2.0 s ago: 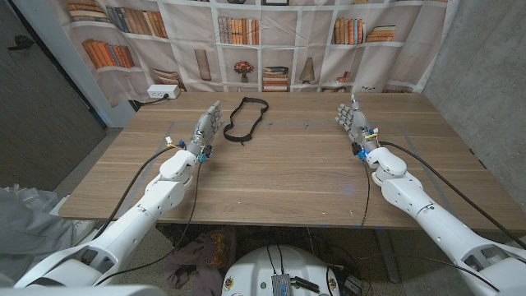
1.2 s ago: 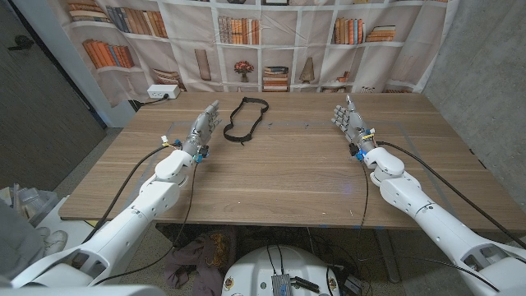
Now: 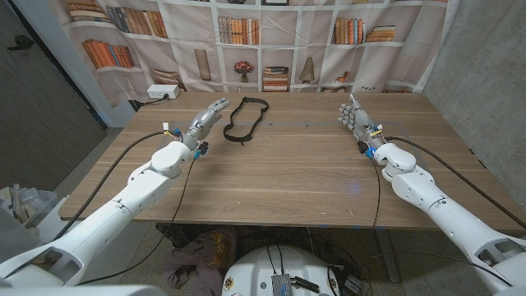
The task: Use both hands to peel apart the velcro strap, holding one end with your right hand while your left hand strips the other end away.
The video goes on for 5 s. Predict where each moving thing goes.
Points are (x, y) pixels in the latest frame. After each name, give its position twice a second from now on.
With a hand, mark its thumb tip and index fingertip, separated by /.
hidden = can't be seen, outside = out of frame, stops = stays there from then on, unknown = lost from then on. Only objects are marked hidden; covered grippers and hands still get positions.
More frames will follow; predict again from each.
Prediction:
left robot hand: (228, 102)/(225, 99) (230, 103)/(223, 96) (232, 107)/(224, 96) (235, 111)/(227, 95) (236, 114)/(229, 93) (235, 118)/(232, 93) (234, 123)/(234, 96) (232, 126)/(237, 98) (229, 129)/(237, 101) (228, 130)/(238, 104) (229, 134)/(240, 110)
right robot hand: (351, 95)/(342, 105) (346, 94)/(339, 104) (341, 94)/(336, 103) stops

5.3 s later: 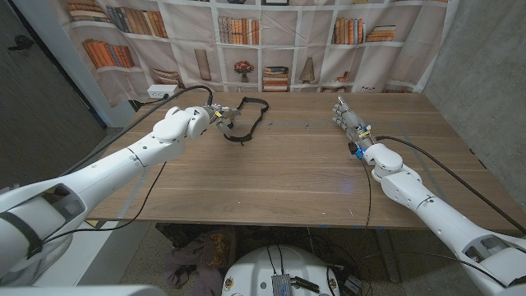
left robot hand: (229, 136)/(241, 113) (231, 139)/(242, 117) (230, 141)/(238, 130) (229, 144)/(236, 133) (229, 146)/(235, 134) (228, 144)/(233, 133) (230, 140)/(235, 129) (234, 136)/(237, 125) (242, 133)/(239, 124) (250, 129)/(244, 120) (256, 122)/(249, 114)

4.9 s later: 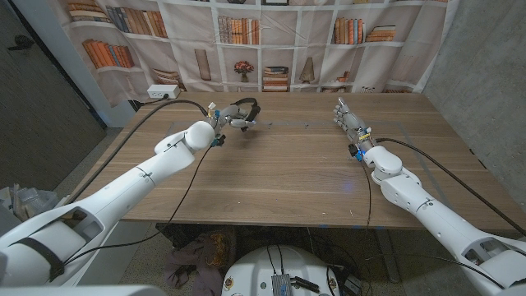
black velcro strap: (246, 113) (251, 113) (257, 113) (262, 114) (265, 115) (267, 115) (268, 115) (269, 114) (271, 116) stops
left robot hand: (256, 123)/(248, 115) (262, 116)/(256, 110) (272, 114)/(264, 108) (278, 115)/(271, 108) (283, 116)/(275, 109) (284, 116)/(277, 108) (286, 115)/(279, 107) (288, 114)/(280, 107) (291, 116)/(283, 108) stops
right robot hand: (339, 99)/(337, 106) (337, 97)/(334, 104) (333, 98)/(332, 104) (327, 98)/(330, 100) (322, 98)/(325, 95) (316, 97)/(319, 92) (312, 98)/(315, 91) (308, 99)/(310, 93) (305, 99)/(305, 94) (300, 99)/(301, 94) (297, 103)/(297, 98)

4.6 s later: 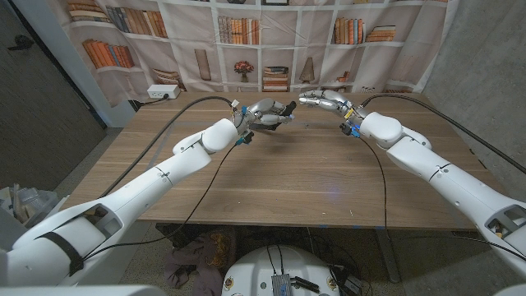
right robot hand: (299, 99)/(300, 95) (297, 104)/(297, 99) (296, 105)/(295, 101) (294, 106)/(293, 102) (293, 107)/(291, 103) (293, 109)/(290, 104) (293, 110)/(288, 104) (294, 111)/(289, 104) (295, 112)/(292, 109) stops

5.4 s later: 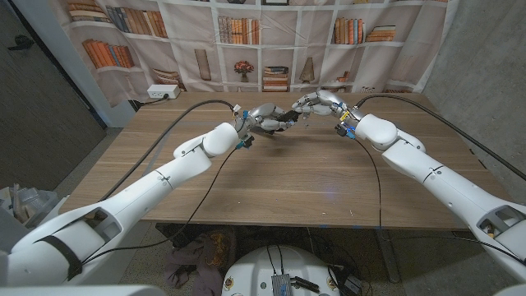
right robot hand: (295, 110)/(293, 108) (297, 108)/(293, 106) (301, 105)/(298, 103) (305, 103)/(302, 100) (309, 102)/(305, 99) (313, 100)/(309, 97) (314, 99)/(311, 96) (314, 99)/(311, 97) (314, 99)/(311, 96) (316, 98)/(313, 94) (318, 97)/(316, 93)

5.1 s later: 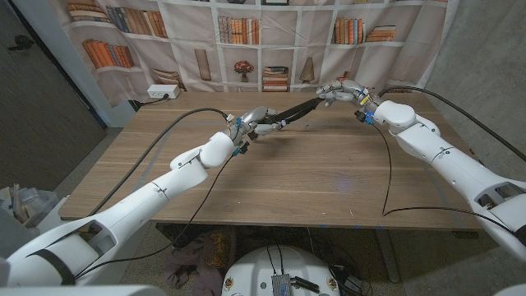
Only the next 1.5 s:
left robot hand: (284, 123)/(277, 113) (281, 124)/(275, 113) (276, 123)/(269, 114) (271, 123)/(263, 113)

